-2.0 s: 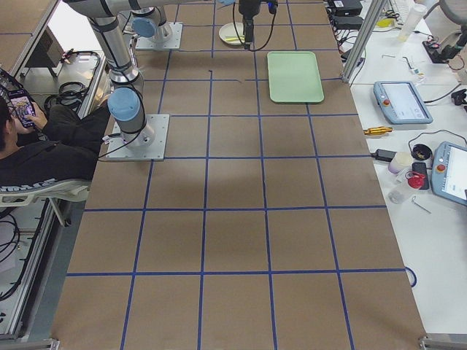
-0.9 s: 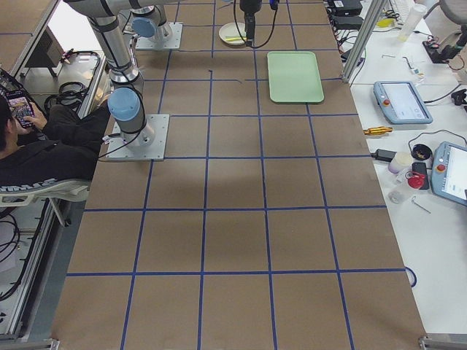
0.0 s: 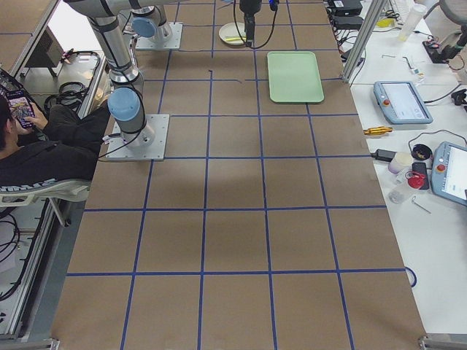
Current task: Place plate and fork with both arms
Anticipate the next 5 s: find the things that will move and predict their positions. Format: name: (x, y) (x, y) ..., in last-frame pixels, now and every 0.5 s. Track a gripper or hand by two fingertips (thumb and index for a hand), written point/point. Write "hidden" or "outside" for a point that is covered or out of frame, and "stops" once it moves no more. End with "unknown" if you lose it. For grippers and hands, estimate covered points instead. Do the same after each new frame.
white round plate: (236, 34) (236, 34) (236, 34) (236, 34) (236, 34) (244, 31) (271, 41) (292, 54) (298, 69) stops
yellow plastic fork: (237, 38) (237, 38) (237, 38) (237, 38) (237, 38) (245, 35) (272, 45) (292, 58) (298, 73) stops
pale green spoon: (236, 33) (236, 33) (236, 33) (236, 33) (236, 33) (243, 30) (271, 40) (291, 53) (297, 68) stops
robot's left gripper: outside outside (239, 7)/(239, 14) (235, 21)/(235, 26) (235, 27)/(235, 27) (242, 21)/(242, 21) (266, 26)/(266, 26) (294, 47)/(294, 47) (296, 61)/(296, 61) (295, 60)/(295, 60) (295, 45)/(295, 50)

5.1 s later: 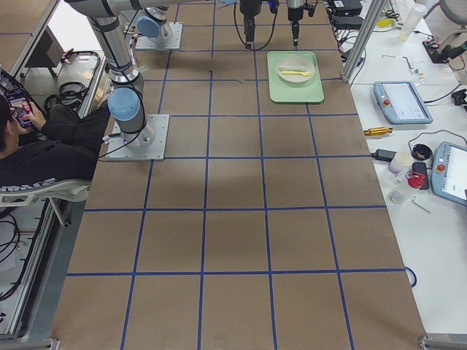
yellow plastic fork: (296, 73) (296, 73) (296, 73) (296, 73) (296, 73) (296, 73) (296, 73) (296, 73) (296, 69) (295, 71) (293, 86)
human hand on the right: (24, 116)/(30, 102) (19, 111)/(24, 99) (18, 101)/(22, 91) (18, 91)/(20, 84) (24, 63)/(26, 59) outside outside outside outside outside outside
human hand on the left: (15, 120)/(30, 130) (11, 114)/(22, 121) (9, 99)/(12, 100) (8, 85)/(3, 79) outside outside outside outside outside outside outside
robot's left gripper: (294, 42)/(295, 47) (275, 7)/(275, 16) outside outside/(253, 0) outside/(253, 2) stops
robot's right gripper: (247, 35)/(248, 48) (245, 37)/(247, 50) (248, 38)/(249, 51) (269, 37)/(273, 48) (290, 49)/(292, 61) (296, 64)/(296, 73) (294, 69)/(294, 76) (293, 71)/(293, 77) (293, 73)/(293, 75) (291, 67)/(292, 70) (289, 85)/(290, 88)

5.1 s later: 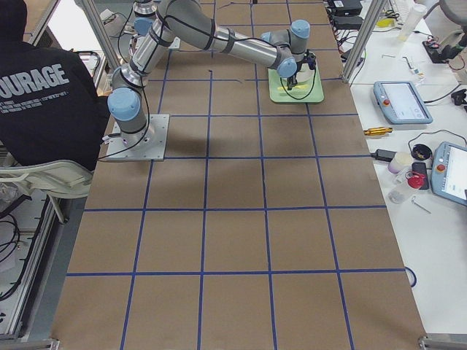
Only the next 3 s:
robot's right gripper: (289, 86)/(290, 89) (288, 80)/(290, 88) (274, 62)/(276, 75) (254, 54)/(255, 67) (252, 48)/(252, 61) stops

